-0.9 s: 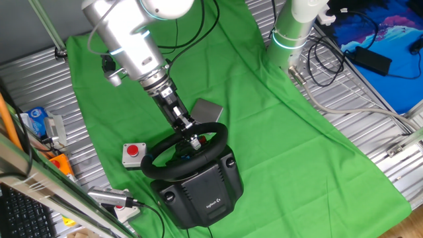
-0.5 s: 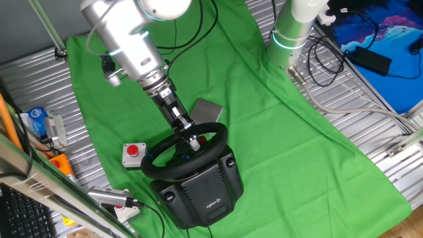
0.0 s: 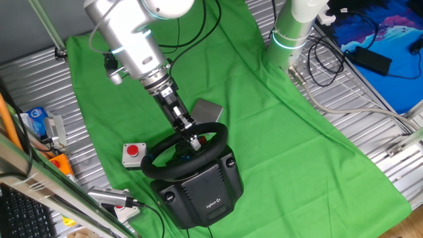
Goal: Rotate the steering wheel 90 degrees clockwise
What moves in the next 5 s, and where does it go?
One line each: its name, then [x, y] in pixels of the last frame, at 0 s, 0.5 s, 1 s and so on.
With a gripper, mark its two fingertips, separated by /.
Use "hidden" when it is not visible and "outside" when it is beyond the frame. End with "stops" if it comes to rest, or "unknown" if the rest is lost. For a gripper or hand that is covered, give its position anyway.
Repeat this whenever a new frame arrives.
gripper: [197, 147]/[197, 147] [198, 146]/[198, 146] [198, 147]/[198, 147] [197, 155]/[197, 155] [194, 163]/[194, 163] [193, 164]/[193, 164] [188, 164]/[188, 164] [181, 163]/[181, 163] [175, 163]/[175, 163] stops

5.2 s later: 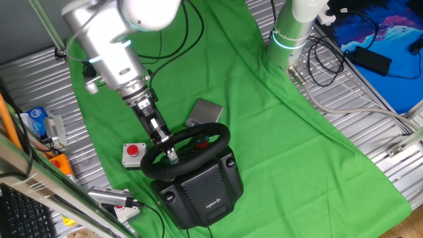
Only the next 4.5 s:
gripper: [175, 161]/[175, 161] [175, 150]/[175, 150] [168, 142]/[168, 142] [165, 137]/[165, 137] [164, 136]/[164, 136] [165, 136]/[165, 136] [163, 133]/[163, 133] [156, 119]/[156, 119] [153, 106]/[153, 106] [153, 106]/[153, 106]

